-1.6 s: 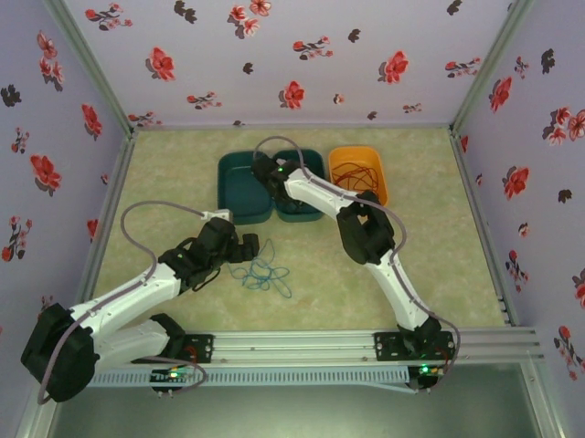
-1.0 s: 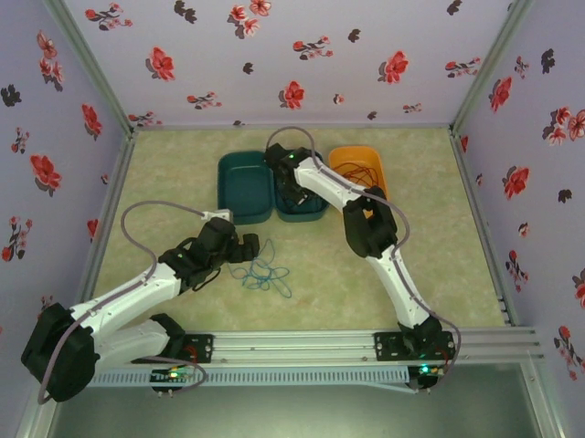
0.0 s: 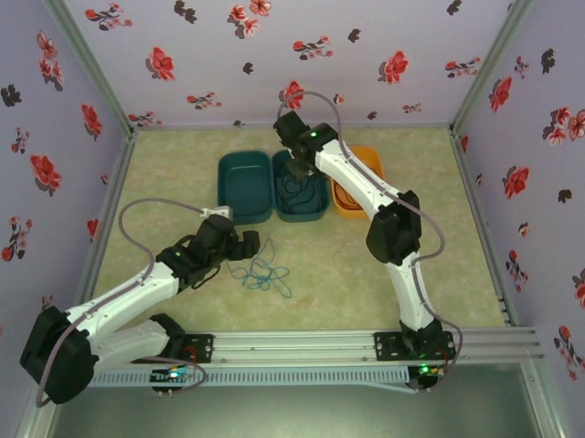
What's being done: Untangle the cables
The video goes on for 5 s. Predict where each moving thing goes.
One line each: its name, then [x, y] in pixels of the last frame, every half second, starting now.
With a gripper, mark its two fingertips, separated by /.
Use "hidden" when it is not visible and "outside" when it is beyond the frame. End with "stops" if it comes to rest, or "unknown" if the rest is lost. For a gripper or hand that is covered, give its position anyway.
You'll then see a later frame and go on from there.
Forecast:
blue cable: [265, 270] [265, 270] [265, 270] [265, 270] [270, 264] [284, 238] [282, 240] [284, 239] [284, 239] [289, 234] [361, 220]
blue cable: [260, 276] [260, 276] [260, 276] [260, 277] [268, 272] [288, 253] [282, 255] [286, 256] [279, 260] [264, 261] [364, 261]
robot's left gripper: [221, 239]/[252, 236] [230, 250]/[257, 248] [217, 271]/[242, 265] [213, 268]/[239, 259] [212, 267]/[239, 258] [227, 258]/[253, 252] [256, 258]/[280, 261] [260, 251]/[281, 252] [266, 251]/[273, 250] [242, 254]/[247, 252] [210, 264]/[214, 262]
robot's right gripper: [299, 174]/[315, 164] [304, 202]/[320, 196] [279, 244]/[295, 241] [265, 254]/[275, 252] [269, 237]/[270, 237] [281, 219]/[282, 218] [283, 216]/[283, 216] [281, 214]/[282, 214] [282, 211]/[283, 211] [320, 192]/[321, 191] [370, 167]/[371, 167]

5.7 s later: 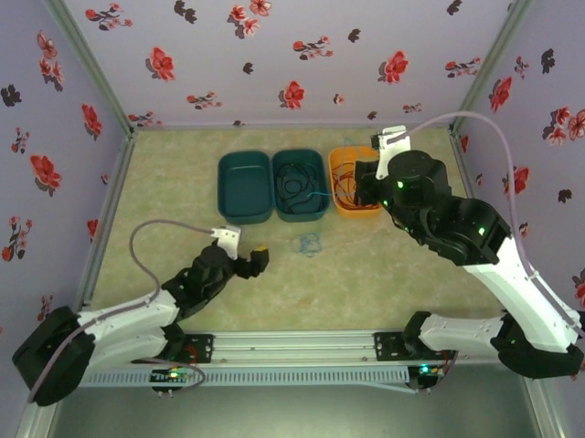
blue cable: [333, 203] [337, 230] [339, 246] [340, 246] [351, 238] [365, 228] [379, 217] [366, 199] [352, 181] [286, 162] [252, 139]
blue cable: [309, 245] [324, 258] [333, 266] [334, 266] [311, 262] [281, 257] [251, 253] [213, 245] [175, 237] [189, 242] [183, 236]
robot's left gripper: [240, 239]/[265, 247] [260, 233]/[282, 239] [295, 243]/[312, 253] [309, 255]/[321, 262] [318, 258]/[319, 258] [252, 257]/[252, 257] [194, 261]/[194, 261] [163, 264]/[163, 264] [161, 218]/[161, 218] [164, 216]/[164, 216] [167, 213]/[167, 213]
robot's right gripper: [360, 161]/[361, 161] [345, 176]/[346, 176] [357, 186]/[358, 186] [359, 185]/[359, 185] [362, 184]/[363, 184] [437, 176]/[438, 176] [478, 169]/[479, 169] [495, 170]/[496, 170] [374, 148]/[375, 148] [289, 108]/[289, 107] [267, 98]/[267, 98]

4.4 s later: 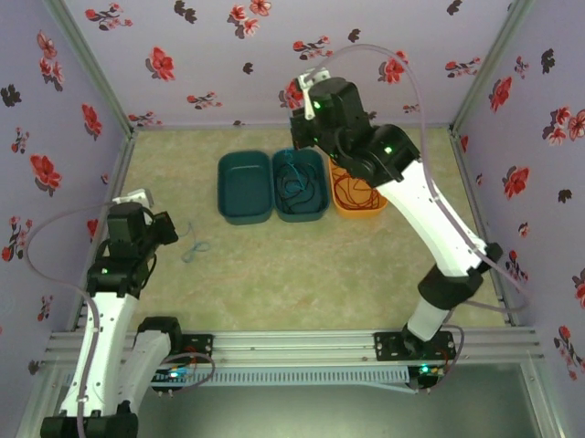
blue cable: [292, 166] [259, 143] [245, 148] [244, 175] [245, 194] [247, 201] stops
blue cable: [190, 244] [184, 238] [189, 238] [192, 237] [198, 230] [200, 225] [204, 225] [206, 223] [208, 221] [209, 218] [215, 204]
robot's left gripper: [163, 217]/[164, 217] [167, 214]/[167, 214] [167, 213]/[168, 213] [171, 211]/[171, 211] [174, 203]/[174, 203] [181, 198]/[181, 198] [188, 197]/[189, 197] [190, 196]/[190, 196] [190, 196]/[190, 196] [185, 194]/[185, 194] [164, 180]/[165, 180]
robot's right gripper: [301, 113]/[301, 113] [270, 100]/[271, 100] [249, 118]/[250, 118] [249, 140]/[249, 140] [247, 174]/[260, 169] [256, 198]/[269, 192] [233, 237]/[243, 226] [229, 243]/[237, 232] [225, 236]/[225, 236] [229, 233]/[229, 232] [255, 217]/[256, 217]

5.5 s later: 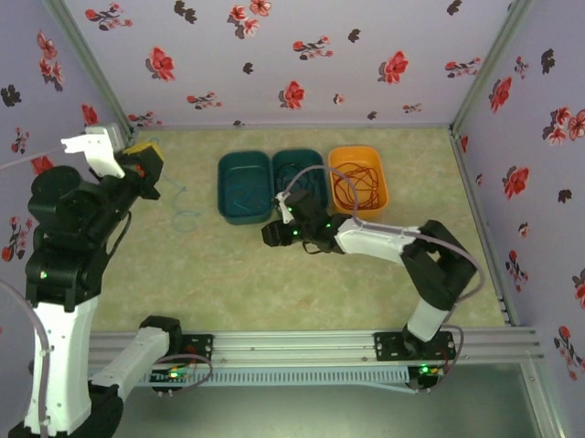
blue cable: [179, 199] [205, 171] [235, 145] [234, 176] [245, 179] [250, 188] [257, 194] stops
robot's left gripper: [155, 143]/[155, 143] [176, 95]/[176, 95] [204, 83]/[204, 83] [231, 123]/[231, 123] [238, 118]/[238, 118] [243, 160]/[249, 160] [209, 157]/[241, 159] [154, 217]/[191, 212] [196, 184]/[231, 182] [231, 172]/[263, 174] [161, 206]/[195, 199]
robot's right gripper: [265, 234]/[277, 230] [287, 213]/[317, 203] [325, 194]/[362, 189] [328, 193]/[366, 188] [331, 193]/[369, 187] [349, 190]/[389, 188] [385, 200]/[425, 206] [408, 208]/[446, 220] [417, 211]/[451, 226] [417, 215]/[451, 230] [412, 214]/[443, 227]

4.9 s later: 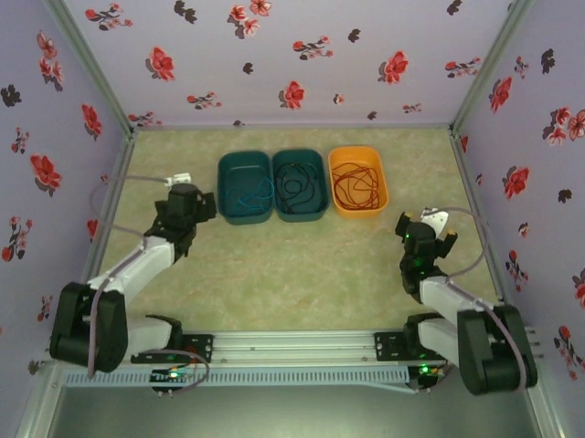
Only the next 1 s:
robot's left gripper: [171, 202]/[205, 196] [144, 227]/[177, 218] [155, 220]/[187, 214]
robot's right gripper: [414, 216]/[446, 229] [409, 205]/[440, 217] [406, 201]/[436, 211]

